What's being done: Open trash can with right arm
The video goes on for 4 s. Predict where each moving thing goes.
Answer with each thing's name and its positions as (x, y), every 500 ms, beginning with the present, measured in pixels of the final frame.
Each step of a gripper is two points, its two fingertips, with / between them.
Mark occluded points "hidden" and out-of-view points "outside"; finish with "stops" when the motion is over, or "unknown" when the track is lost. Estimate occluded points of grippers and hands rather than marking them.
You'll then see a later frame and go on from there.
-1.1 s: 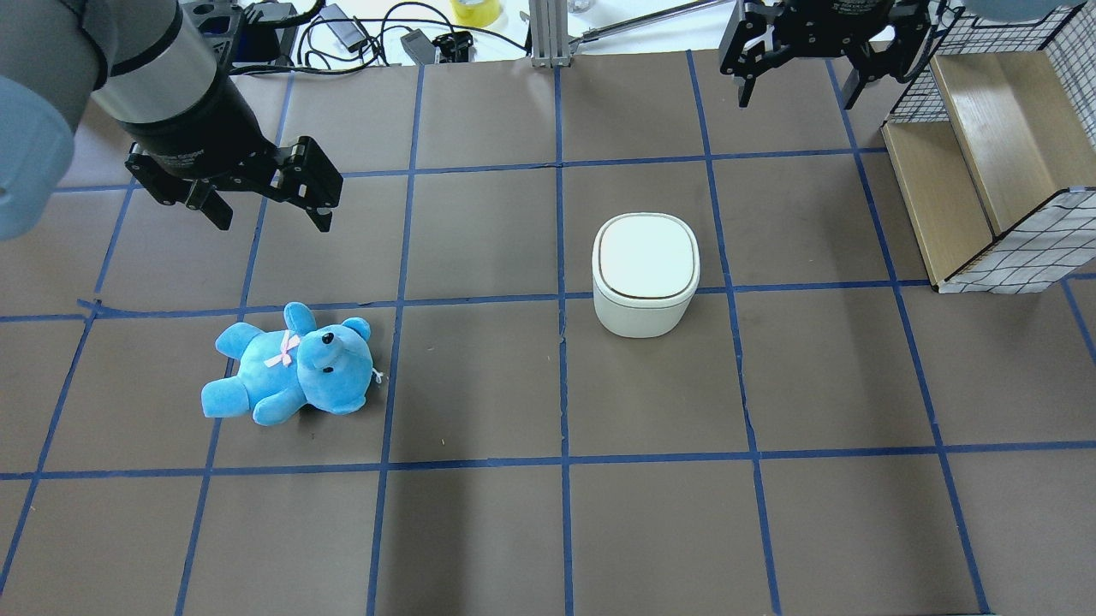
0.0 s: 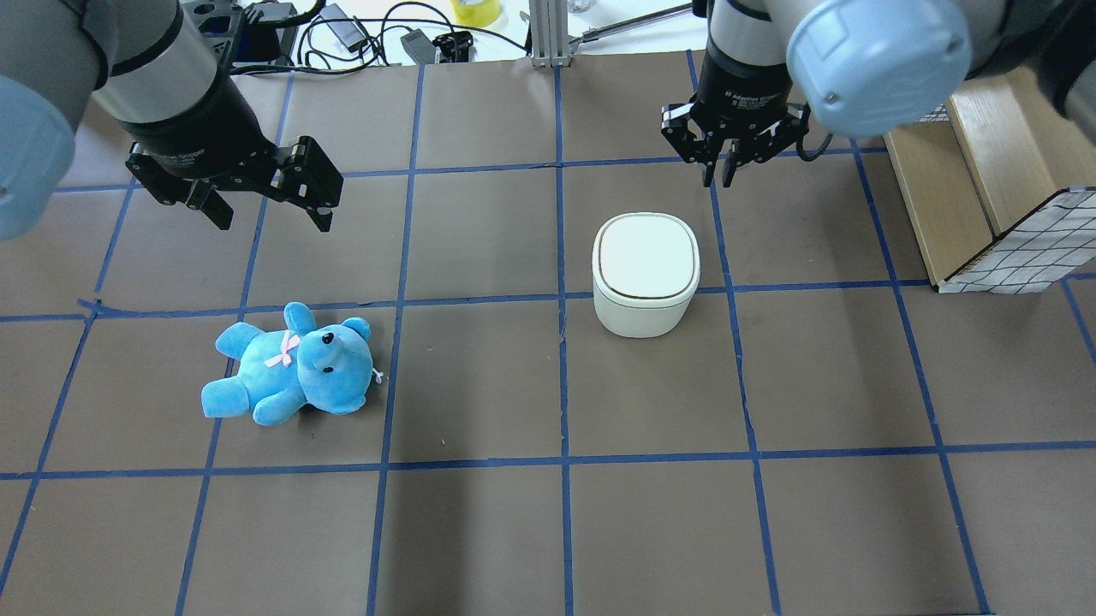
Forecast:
white trash can lid: (646, 255) (646, 255) (646, 255) (646, 255) (646, 255) (646, 255) (644, 253) (635, 245) (627, 236)
robot's right gripper: (709, 182)/(727, 183) (692, 236)/(692, 236) (677, 254)/(677, 254) (677, 243)/(681, 243) (674, 159)/(747, 163) (680, 137)/(771, 141) (681, 137)/(772, 141) (681, 134)/(772, 138) (684, 127)/(776, 131)

